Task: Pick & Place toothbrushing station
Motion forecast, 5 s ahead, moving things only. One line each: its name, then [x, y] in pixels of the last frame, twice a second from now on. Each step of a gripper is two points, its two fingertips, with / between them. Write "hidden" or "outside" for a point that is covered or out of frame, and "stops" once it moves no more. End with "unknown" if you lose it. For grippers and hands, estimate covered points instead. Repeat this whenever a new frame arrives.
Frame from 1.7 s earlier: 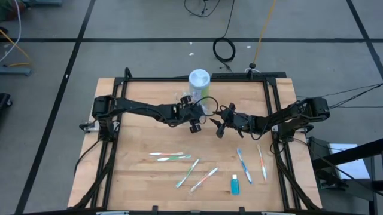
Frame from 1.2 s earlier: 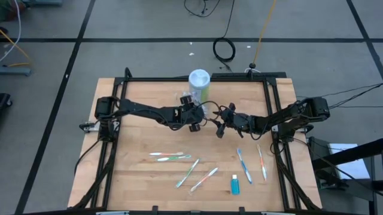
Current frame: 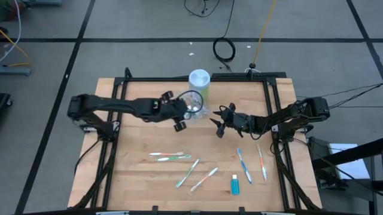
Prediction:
robot's left gripper: [182, 105]/[185, 112] [165, 111]/[167, 118] [163, 108]/[166, 115] [163, 107]/[166, 114] [163, 107]/[165, 114] [163, 107]/[165, 114] [163, 107]/[165, 114] [163, 107]/[165, 114] [163, 118]/[165, 125] [178, 138]/[178, 145] [182, 151]/[182, 157]
robot's right gripper: [210, 118]/[213, 113] [206, 122]/[208, 115] [198, 117]/[201, 107] [200, 107]/[204, 98] [196, 118]/[198, 109] [197, 106]/[198, 103] [204, 94]/[204, 94] [207, 96]/[207, 95] [208, 104]/[211, 101] [209, 114]/[212, 110] [209, 116]/[211, 112]

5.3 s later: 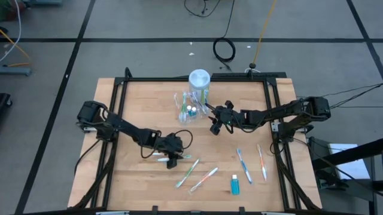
orange and white toothbrush: [166, 154] [166, 154] [167, 154] [167, 153] [167, 153] [168, 149] [182, 127] [196, 106] [196, 105] [192, 104] [191, 103]
robot's left gripper: [182, 152]/[182, 157] [181, 147]/[181, 153] [179, 149]/[180, 155] [179, 148]/[179, 154] [179, 146]/[179, 152] [180, 147]/[180, 149] [193, 127]/[194, 129] [196, 98]/[197, 100] [199, 97]/[200, 98] [193, 97]/[194, 98] [192, 96]/[193, 97]

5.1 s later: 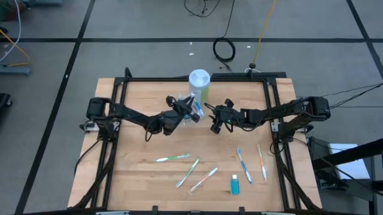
orange and white toothbrush: [191, 103] [189, 100] [189, 102] [181, 104] [179, 106] stops
robot's left gripper: [192, 96]/[193, 97] [190, 91]/[191, 92] [191, 95]/[192, 96] [180, 94]/[185, 96] [179, 99]/[181, 100] [177, 102]/[179, 103] [181, 102]/[187, 105] [175, 94]/[182, 98] [173, 106]/[178, 112] [173, 122]/[176, 128] [174, 120]/[177, 126]
robot's right gripper: [209, 115]/[212, 111] [209, 115]/[212, 111] [209, 115]/[211, 110] [209, 115]/[211, 110] [209, 115]/[211, 111] [209, 115]/[211, 111] [209, 115]/[211, 111] [209, 115]/[211, 110] [204, 119]/[206, 114] [207, 138]/[207, 134] [232, 148]/[234, 143]

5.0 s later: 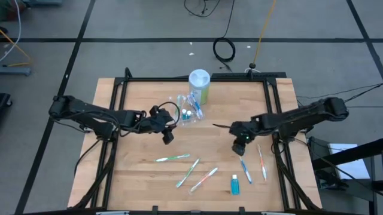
blue and white toothbrush: [244, 165] [244, 165] [244, 165] [244, 165] [239, 163] [222, 133] [210, 108] [200, 106] [196, 107] stops
robot's left gripper: [174, 120]/[177, 126] [175, 118]/[179, 124] [176, 116]/[179, 122] [178, 112]/[182, 117] [179, 109]/[182, 114] [182, 107]/[186, 112] [182, 106]/[186, 113] [182, 107]/[185, 113] [181, 108]/[185, 114] [181, 120]/[184, 126] [182, 139]/[183, 146]
robot's right gripper: [232, 148]/[234, 143] [237, 147]/[240, 143] [236, 148]/[240, 144] [237, 154]/[240, 151] [237, 151]/[237, 151] [216, 124]/[216, 124] [214, 99]/[214, 98] [200, 97]/[200, 96] [198, 102]/[198, 102] [197, 104]/[199, 101] [195, 112]/[197, 106]

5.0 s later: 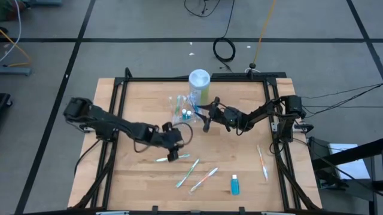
green and white toothbrush: [172, 158] [174, 158] [173, 156] [175, 138] [179, 113] [180, 103] [178, 107] stops
robot's left gripper: [182, 139]/[183, 146] [182, 153]/[183, 159] [183, 154]/[183, 156] [186, 141]/[186, 141] [177, 103]/[177, 104] [181, 95]/[181, 95] [179, 102]/[179, 102] [178, 106]/[179, 107] [179, 107]/[181, 108] [176, 104]/[180, 107] [176, 103]/[180, 107]
robot's right gripper: [195, 112]/[197, 106] [196, 108]/[199, 103] [196, 107]/[199, 102] [196, 107]/[199, 102] [196, 107]/[199, 102] [196, 109]/[199, 104] [197, 116]/[199, 111] [197, 118]/[199, 113] [197, 117]/[199, 112] [199, 117]/[201, 112] [215, 131]/[215, 125]

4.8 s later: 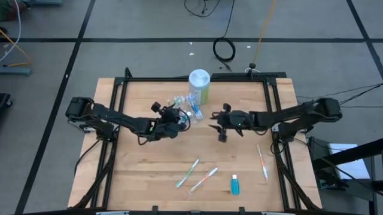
orange and white toothbrush: [263, 162] [263, 162] [263, 162] [263, 162] [262, 162] [263, 161] [259, 158] [239, 150] [220, 141] [211, 120] [204, 108]
robot's left gripper: [176, 104]/[180, 107] [176, 103]/[180, 107] [176, 103]/[180, 107] [177, 102]/[181, 105] [176, 102]/[181, 105] [176, 102]/[181, 105] [177, 102]/[181, 105] [180, 106]/[184, 109] [182, 109]/[186, 113] stops
robot's right gripper: [208, 124]/[209, 119] [232, 139]/[233, 133] [251, 154]/[255, 150] [259, 154]/[263, 150] [260, 154]/[264, 151] [261, 153]/[262, 152] [255, 154]/[255, 154] [234, 152]/[234, 152] [219, 138]/[219, 138] [212, 113]/[212, 113] [205, 101]/[205, 101]

